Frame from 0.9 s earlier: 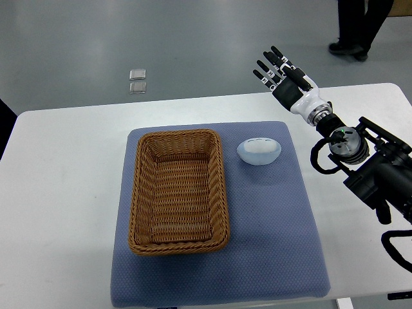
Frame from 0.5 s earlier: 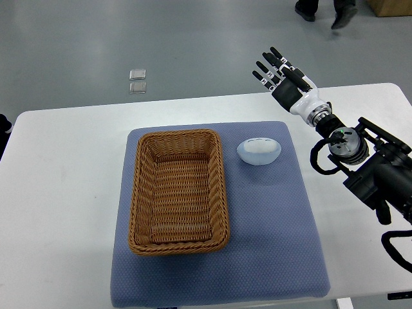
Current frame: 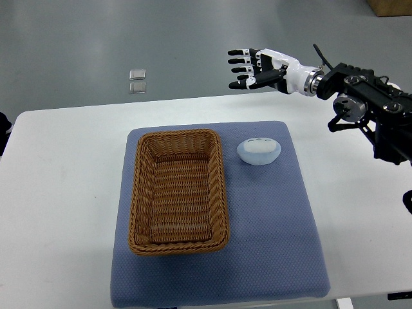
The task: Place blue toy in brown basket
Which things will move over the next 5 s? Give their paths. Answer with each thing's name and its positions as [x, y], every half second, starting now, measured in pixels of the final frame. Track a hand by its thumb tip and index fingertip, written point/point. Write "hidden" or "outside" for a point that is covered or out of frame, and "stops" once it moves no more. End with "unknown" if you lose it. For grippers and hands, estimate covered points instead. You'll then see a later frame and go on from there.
light blue plush toy: [259, 151] [259, 151] [259, 151] [259, 151] [265, 152] [250, 125] [192, 152] [171, 179] [166, 190] [164, 193] [164, 193]
black and white robot hand: [230, 86]/[229, 53] [271, 133]/[245, 101] [266, 149]/[242, 118] [262, 166]/[239, 136] [264, 158]/[252, 137] [249, 128]/[238, 108] [192, 155]/[180, 135] [171, 185]/[158, 163] [175, 181]/[155, 154] [186, 159]/[158, 122] [195, 118]/[175, 76]

